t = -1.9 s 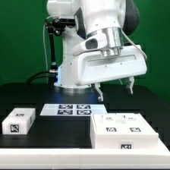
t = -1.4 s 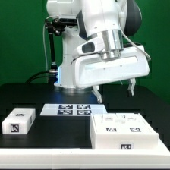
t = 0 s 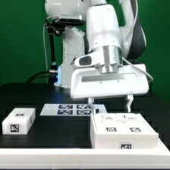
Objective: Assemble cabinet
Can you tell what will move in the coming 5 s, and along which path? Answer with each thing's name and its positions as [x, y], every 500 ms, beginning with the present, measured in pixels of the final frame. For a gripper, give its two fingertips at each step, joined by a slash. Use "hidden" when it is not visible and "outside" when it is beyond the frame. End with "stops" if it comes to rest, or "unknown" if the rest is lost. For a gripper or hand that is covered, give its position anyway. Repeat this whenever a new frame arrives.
white cabinet body with doors: [122, 132] [122, 132] [122, 132] [122, 132] [121, 132] [120, 131] [121, 129] [122, 123] [121, 120] [121, 118] [122, 114]
gripper: [98, 119]/[124, 117] [106, 125]/[132, 124] [102, 126]/[128, 125] [99, 126]/[125, 126] [106, 126]/[120, 126] [108, 126]/[117, 126] [108, 126]/[117, 126] [111, 109]/[120, 108] [113, 98]/[122, 98] [114, 93]/[123, 93] [116, 80]/[126, 80]

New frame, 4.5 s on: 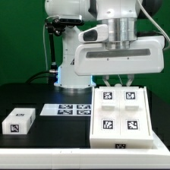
white cabinet body with doors: [121, 118] [122, 114] [123, 115] [123, 115] [124, 117] [125, 119] [126, 121] stops
gripper: [114, 93]/[123, 93] [116, 80]/[126, 80] [116, 80]/[126, 80] [117, 82]/[127, 82] [118, 84]/[129, 83] [119, 83]/[129, 83] [121, 89]/[132, 88] [113, 89]/[140, 88] [110, 87]/[143, 86] [88, 68]/[119, 68] [77, 76]/[108, 76]

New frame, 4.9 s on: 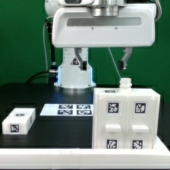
white cabinet top block: [19, 121] [19, 121] [19, 121] [19, 121] [19, 121] [19, 121] [19, 121] [20, 121] [20, 121] [32, 102] [43, 86]
gripper: [85, 71]/[117, 71] [46, 83]/[75, 84] [42, 87]/[71, 88] [17, 101]/[43, 101] [12, 104]/[38, 104] [4, 110]/[30, 110] [6, 119]/[31, 119] [8, 120]/[29, 121] [8, 120]/[29, 121] [24, 90]/[47, 90] [30, 85]/[54, 85]

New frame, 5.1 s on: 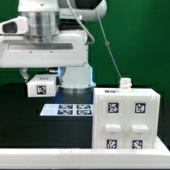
white cabinet top block: [43, 86] [76, 63] [87, 59] [120, 65] [127, 71] [127, 75] [128, 79] [128, 81] [128, 81] [130, 81] [130, 81]
gripper: [31, 85]/[54, 85] [66, 58]/[93, 57] [68, 58]/[96, 59] [106, 62]/[136, 63] [109, 71]/[138, 72] [112, 77]/[140, 77] [111, 80]/[141, 80] [109, 80]/[143, 81] [110, 81]/[145, 81] [113, 81]/[143, 81] [113, 81]/[143, 81]

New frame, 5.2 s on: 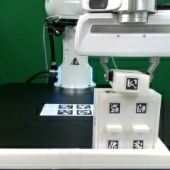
white cabinet top block: [130, 81] [125, 82] [127, 81] [130, 81] [128, 82] [127, 82] stops
gripper: [113, 81]/[143, 81] [112, 81]/[140, 83] [113, 80]/[134, 84] [119, 80]/[128, 84] [125, 79]/[120, 84] [127, 74]/[123, 80] [124, 64]/[134, 67] [121, 62]/[153, 62] [116, 64]/[152, 62] [116, 67]/[146, 63] [121, 70]/[137, 66]

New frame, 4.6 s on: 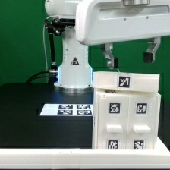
gripper: [116, 67]/[145, 63] [122, 71]/[134, 66] [121, 77]/[133, 72] [121, 82]/[133, 76] [120, 82]/[131, 77] [114, 80]/[139, 78] [112, 80]/[142, 80] [118, 80]/[141, 83] [121, 79]/[137, 83] [127, 79]/[127, 83] [127, 74]/[130, 79]

